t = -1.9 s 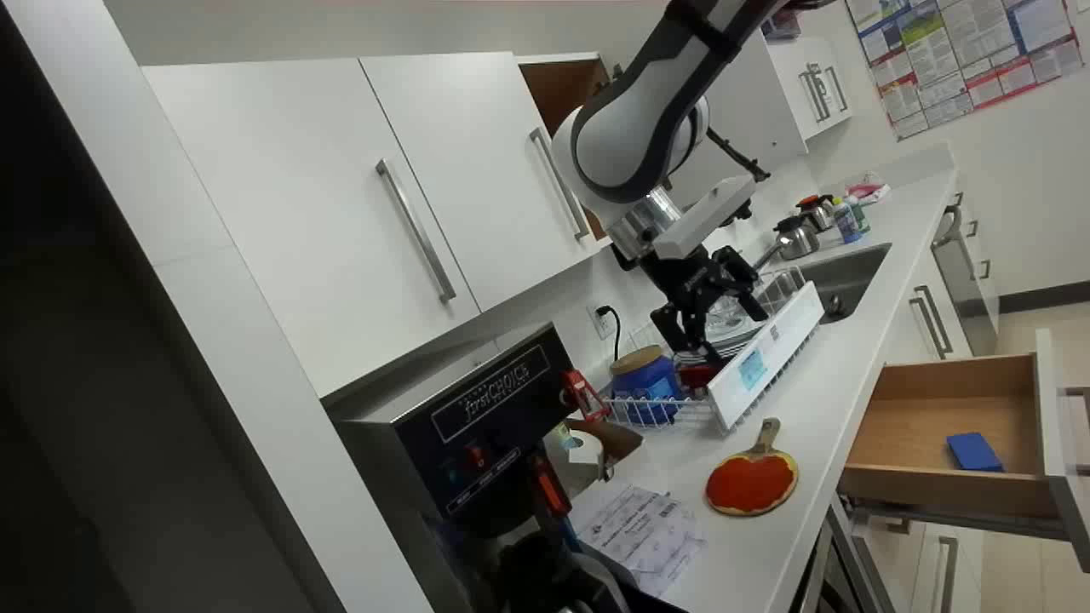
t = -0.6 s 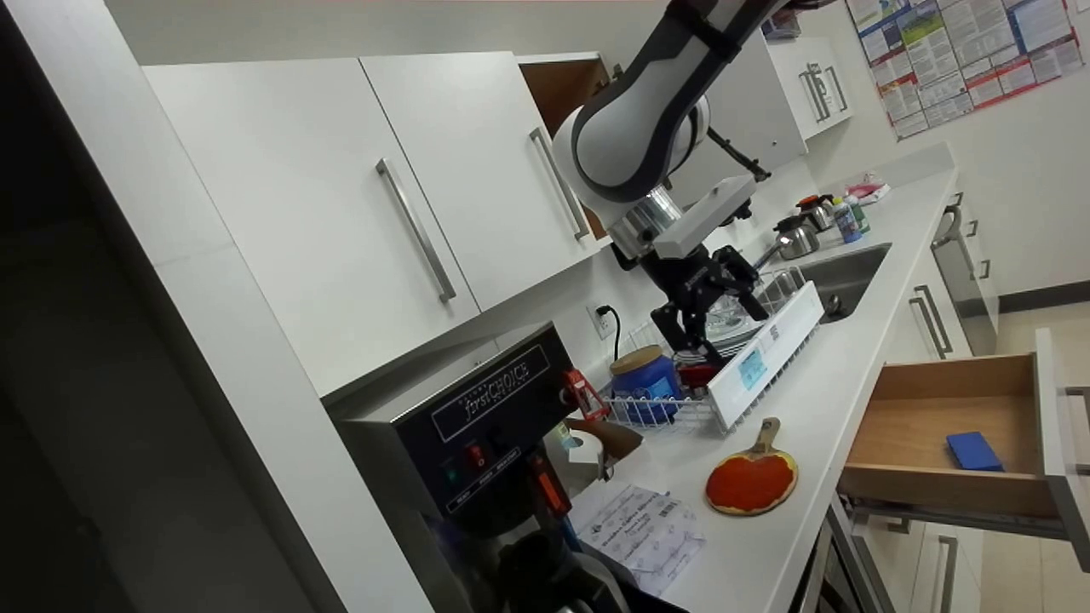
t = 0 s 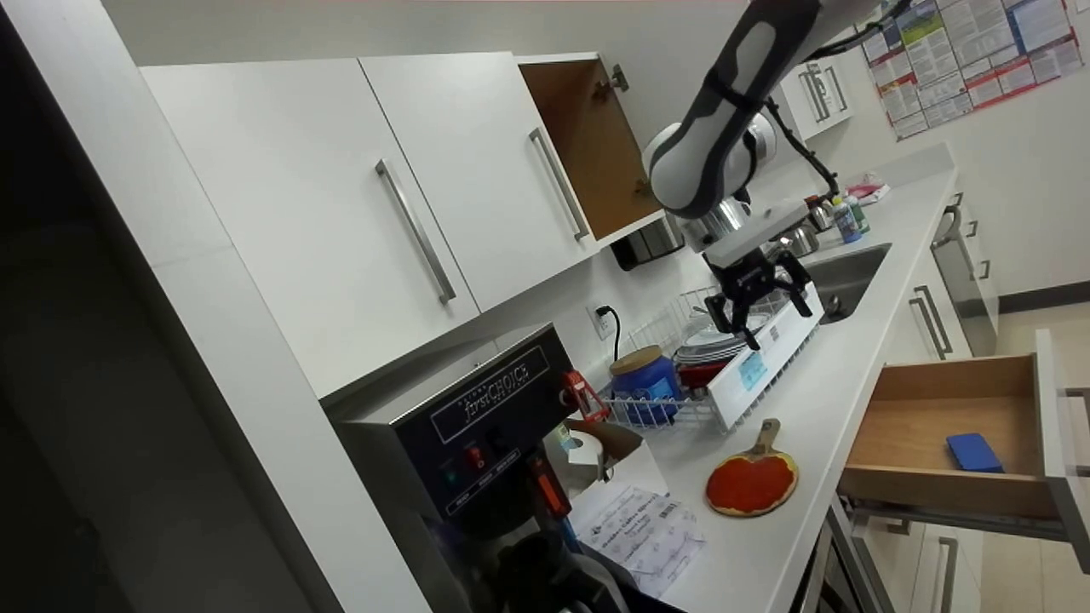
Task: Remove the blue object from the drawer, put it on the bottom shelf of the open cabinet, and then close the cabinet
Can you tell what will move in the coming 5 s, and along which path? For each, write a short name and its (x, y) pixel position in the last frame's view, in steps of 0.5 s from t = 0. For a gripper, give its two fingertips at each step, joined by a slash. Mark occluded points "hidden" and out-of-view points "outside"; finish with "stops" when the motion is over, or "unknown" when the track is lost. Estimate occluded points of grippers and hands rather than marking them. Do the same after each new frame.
gripper: (804, 318)/(757, 348) (870, 372)/(816, 394) (880, 379)/(826, 400) (924, 355)/(866, 371) (945, 382)/(884, 388) (981, 411)/(917, 416) (981, 411)/(917, 416) (983, 415)/(919, 420) (991, 427)/(927, 430) (999, 436)/(935, 438) (1001, 449)/(939, 450)

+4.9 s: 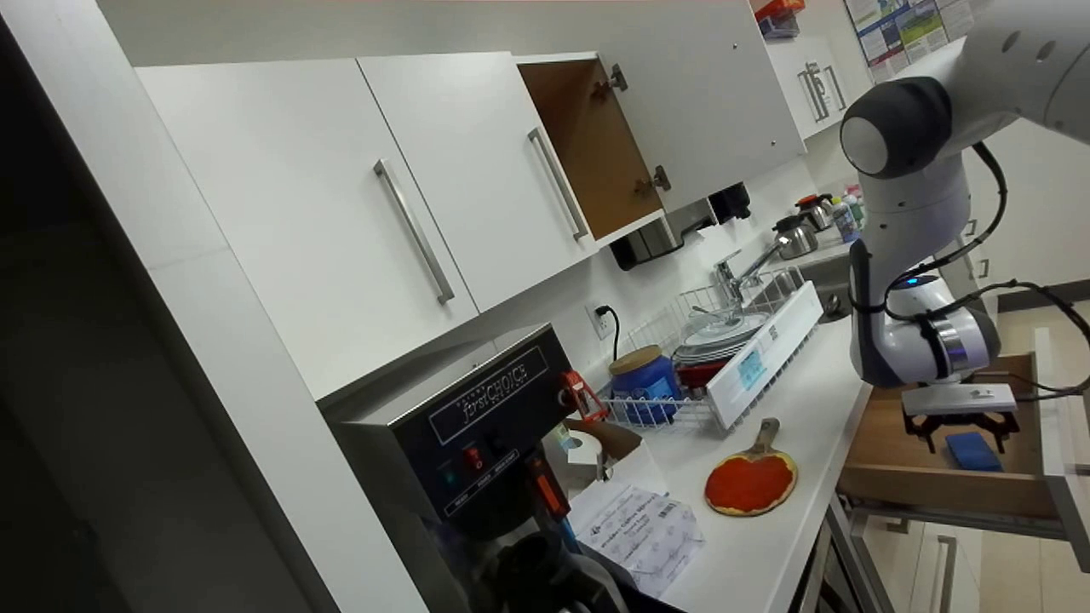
blue sponge: (974, 453) (973, 449) (971, 438) (934, 383) (874, 332) (802, 291) (786, 284) (718, 257) (662, 228) (629, 213) (623, 214)
gripper: (999, 448)/(937, 450) (994, 453)/(953, 454) (990, 436)/(953, 437) (960, 377)/(924, 380) (894, 331)/(860, 335) (811, 289)/(780, 292) (806, 288)/(775, 290) (725, 255)/(698, 255) (655, 222)/(632, 220) (643, 211)/(621, 208) (640, 210)/(618, 207)

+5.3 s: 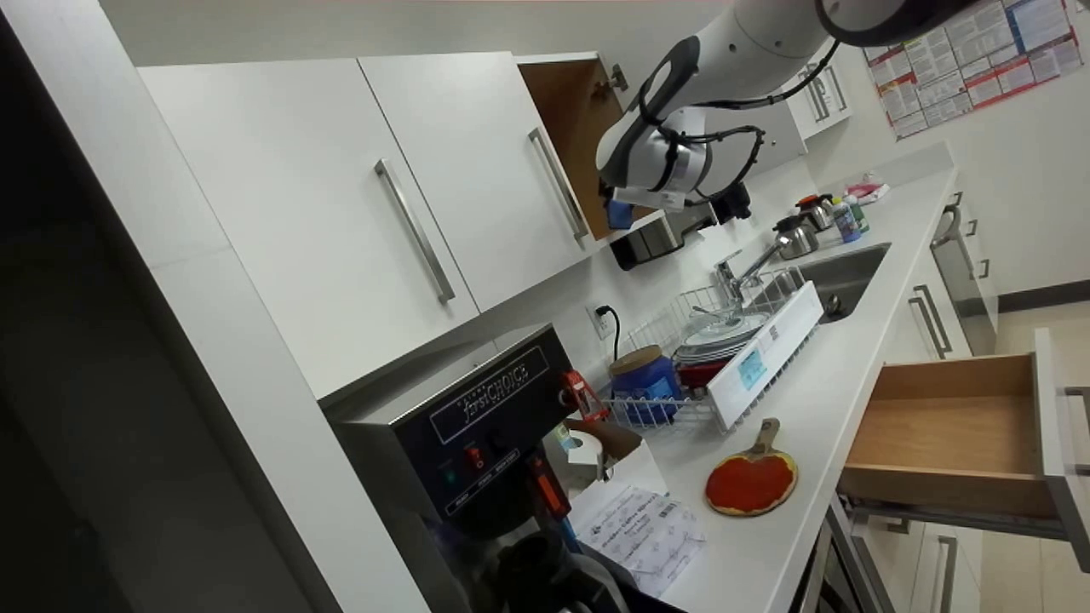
blue sponge: (620, 215) (609, 220) (598, 226) stops
gripper: (629, 208)/(607, 204) (609, 203)/(589, 198) (612, 208)/(580, 200) (635, 179)/(600, 174) (666, 145)/(630, 146) (721, 143)/(680, 151) (784, 129)/(739, 140) (788, 128)/(743, 138) (860, 82)/(810, 102) (892, 81)/(841, 96) (878, 123)/(851, 124)

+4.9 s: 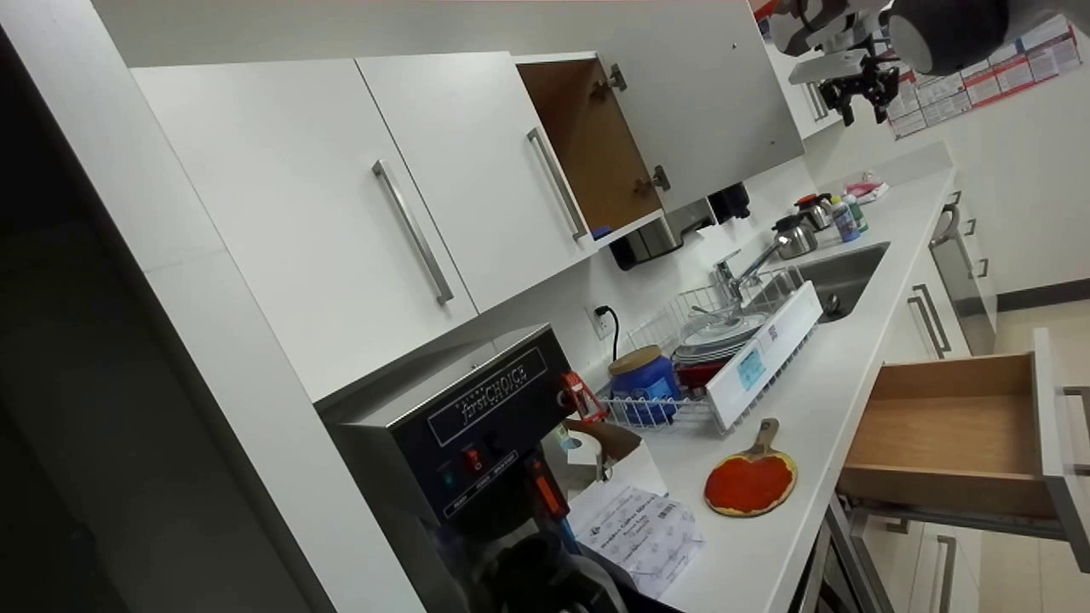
white cabinet door: (700, 95) (700, 95) (700, 95) (699, 95) (694, 94) (689, 92) (675, 93) (655, 99) (624, 118) (596, 140) (596, 140)
gripper: (881, 121)/(850, 124) (853, 125)/(848, 124) (825, 126)/(825, 126) (792, 128)/(792, 127) (781, 134)/(780, 134) (769, 133)/(769, 133) (738, 141)/(738, 141) (701, 151)/(700, 151) (655, 173)/(654, 172) (605, 195)/(605, 195) (656, 187)/(655, 187)

